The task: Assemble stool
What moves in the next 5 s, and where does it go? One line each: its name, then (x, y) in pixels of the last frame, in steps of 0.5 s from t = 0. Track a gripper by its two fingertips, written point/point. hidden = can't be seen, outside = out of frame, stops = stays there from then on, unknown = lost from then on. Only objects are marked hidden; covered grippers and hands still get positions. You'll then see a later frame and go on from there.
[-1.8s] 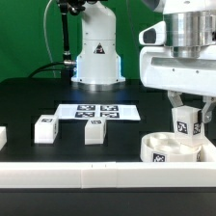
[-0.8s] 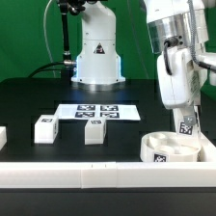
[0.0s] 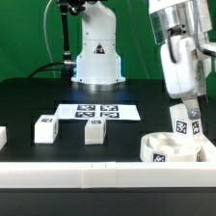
gripper: (201, 107)/(197, 117) (195, 107)/(207, 115) (196, 99)/outside (187, 102)/outside (183, 98)/outside (182, 106)/(214, 98) (182, 111)/(207, 102) (177, 121)/(202, 112) (182, 119)/(195, 114) (180, 118)/(197, 114) (180, 117)/(201, 115)

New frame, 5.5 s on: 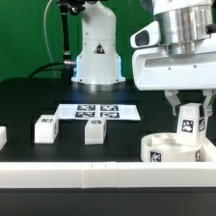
white round stool seat: (171, 150) (167, 149) (162, 147) (162, 144) (165, 143) stops
white stool leg: (191, 126) (190, 126) (188, 126) (187, 122) (187, 122) (188, 124) stops
gripper: (183, 115)/(202, 115) (186, 114)/(202, 116) (187, 114)/(191, 115) (186, 113)/(183, 113) (194, 110)/(186, 110) (181, 115)/(170, 115) (171, 118)/(171, 116) (148, 122)/(170, 118) (140, 122)/(172, 118) (115, 120)/(149, 116) (98, 123)/(135, 119)

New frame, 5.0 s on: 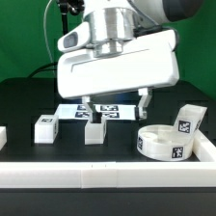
gripper: (98, 123)/(135, 119) (93, 124)/(133, 121) (78, 127)/(117, 128) (87, 131)/(125, 129) (85, 127)/(123, 121) (94, 123)/(129, 116) (90, 122)/(125, 116) (76, 127)/(111, 123) (77, 128)/(112, 127) (77, 129)/(111, 129) (78, 132)/(111, 132)

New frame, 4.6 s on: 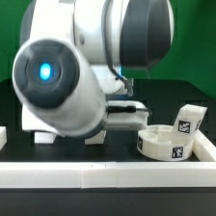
white stool leg: (96, 130) (96, 130) hidden (117, 111) (122, 107) (128, 108) (136, 109) (146, 106) (145, 105) (142, 104) (141, 104)
gripper: (77, 127)/(110, 127) (81, 133)/(108, 132) (88, 130)/(104, 130) (109, 110)/(127, 110) (109, 110)/(127, 109) (119, 107)/(138, 106) (131, 100)/(150, 99) (137, 97)/(157, 95) (139, 94)/(158, 93) (131, 91)/(150, 89) (130, 93)/(149, 91)

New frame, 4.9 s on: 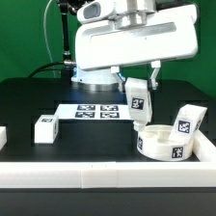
white round stool seat: (165, 143) (165, 143) (164, 143) (157, 143) (157, 143) (157, 143) (157, 143) (157, 143) (157, 143) (158, 143) (159, 143)
white stool leg: (188, 125) (188, 125) (185, 125) (179, 125) (179, 125) (179, 126) (179, 126) (179, 126) (179, 126) (181, 125) (183, 124)
white stool leg: (139, 103) (148, 109) (148, 113) (140, 115) (138, 116) (136, 117) (136, 117) (136, 117) (136, 117) (138, 118) (139, 119)
gripper: (128, 92)/(147, 90) (137, 98)/(156, 96) (139, 103)/(158, 101) (130, 105)/(149, 103) (121, 104)/(154, 102) (108, 91)/(146, 88) (108, 94)/(146, 90) (111, 98)/(148, 93) (113, 99)/(151, 93) (117, 101)/(151, 91) (125, 105)/(148, 92)

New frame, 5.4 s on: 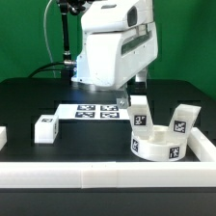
white round stool seat: (159, 143) (159, 143) (159, 143) (159, 144) (161, 144) (162, 144) (164, 145) (166, 146) (168, 148) stops
white stool leg: (183, 124) (183, 124) (183, 124) (183, 125) (184, 126) (186, 126) (187, 127) (189, 129) (190, 131) stops
white stool leg: (139, 118) (139, 118) (139, 118) (140, 118) (142, 117) (145, 117) (149, 117) (153, 118) (157, 118) stops
gripper: (125, 106)/(138, 93) (137, 108)/(144, 94) (139, 111)/(144, 99) (139, 108)/(144, 101) (133, 107)/(147, 102) (134, 106)/(153, 104) (135, 106)/(155, 105) (138, 105)/(156, 106) (151, 104)/(161, 107) (153, 102)/(167, 107) (153, 99)/(179, 101)

